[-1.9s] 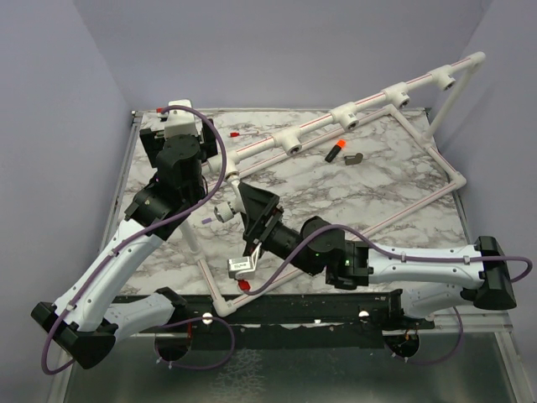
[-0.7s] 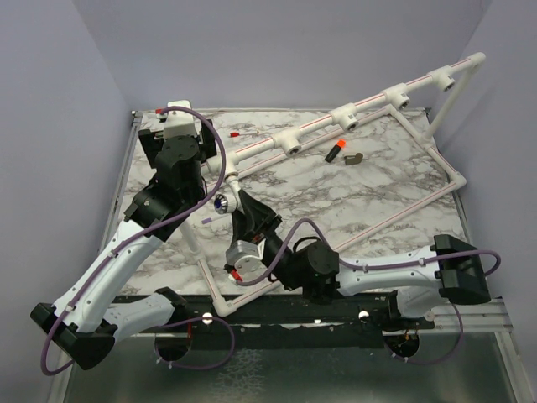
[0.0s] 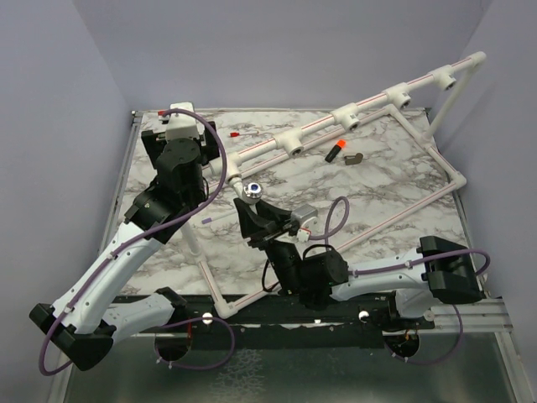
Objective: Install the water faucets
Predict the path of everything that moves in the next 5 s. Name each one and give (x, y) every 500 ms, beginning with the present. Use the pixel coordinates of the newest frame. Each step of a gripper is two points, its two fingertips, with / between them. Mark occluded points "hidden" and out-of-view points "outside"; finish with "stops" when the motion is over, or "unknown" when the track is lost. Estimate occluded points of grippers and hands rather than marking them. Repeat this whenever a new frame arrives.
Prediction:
robot's right gripper: (239, 196)/(248, 192) (241, 196)/(245, 198) (240, 197)/(247, 202) (247, 201)/(264, 201) (266, 205)/(289, 187) (263, 216)/(277, 184) (253, 216)/(251, 196) (243, 211)/(239, 197) (241, 206)/(240, 201) (236, 205)/(239, 198) (239, 199)/(247, 193)

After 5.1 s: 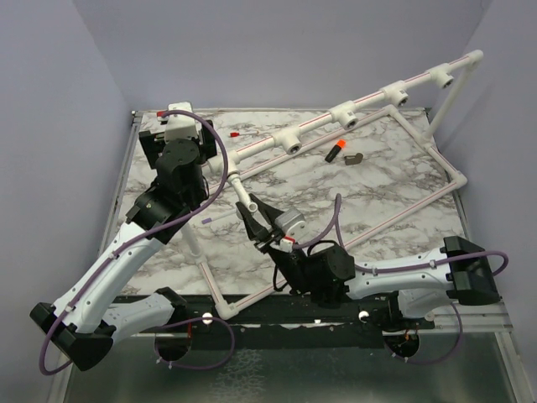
white plastic faucet: (243, 196) (237, 201) stops
robot's right gripper: (240, 198)/(249, 193) (241, 195)/(247, 196) (244, 195)/(246, 199) (254, 192)/(260, 201) (274, 191)/(288, 193) (267, 198)/(289, 173) (251, 225)/(254, 194) (243, 215)/(241, 194) (237, 203)/(238, 194) (235, 200)/(239, 193) (231, 200)/(241, 194)

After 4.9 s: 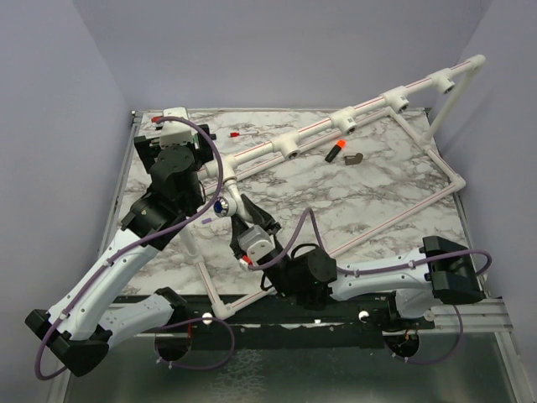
white plastic faucet: (232, 204) (243, 200) (246, 201) stops
robot's right gripper: (231, 201)/(241, 194) (234, 199)/(243, 197) (236, 199)/(239, 202) (240, 199)/(251, 206) (267, 193)/(281, 193) (270, 204)/(294, 178) (260, 218)/(267, 186) (253, 213)/(250, 190) (243, 207)/(240, 195) (240, 204)/(241, 200) (237, 206)/(244, 197)

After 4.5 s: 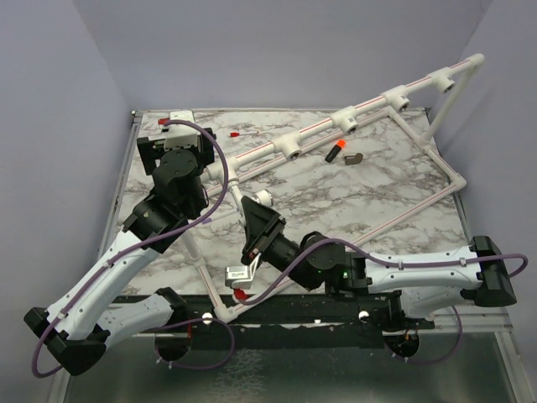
robot's right gripper: (241, 204)/(241, 200) (237, 206)/(244, 197) (233, 206)/(249, 194) (230, 206)/(248, 194) (220, 227)/(245, 191) (224, 227)/(239, 198) (233, 205)/(239, 196) (234, 202)/(242, 194) (229, 202)/(242, 192) (227, 216)/(252, 189) (270, 209)/(300, 174)

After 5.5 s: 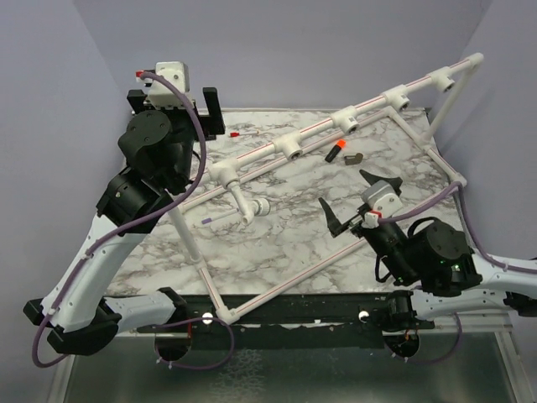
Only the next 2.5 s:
robot's left gripper: (168, 97)/(213, 96) (214, 96)/(254, 107) (214, 99)/(252, 114) (217, 110)/(254, 127) (213, 118)/(250, 137) (194, 105)/(233, 125)
robot's right gripper: (319, 197)/(356, 170) (320, 199)/(353, 181) (332, 193)/(360, 183) (371, 191)/(400, 195) (366, 188)/(394, 190) (366, 185)/(394, 187)

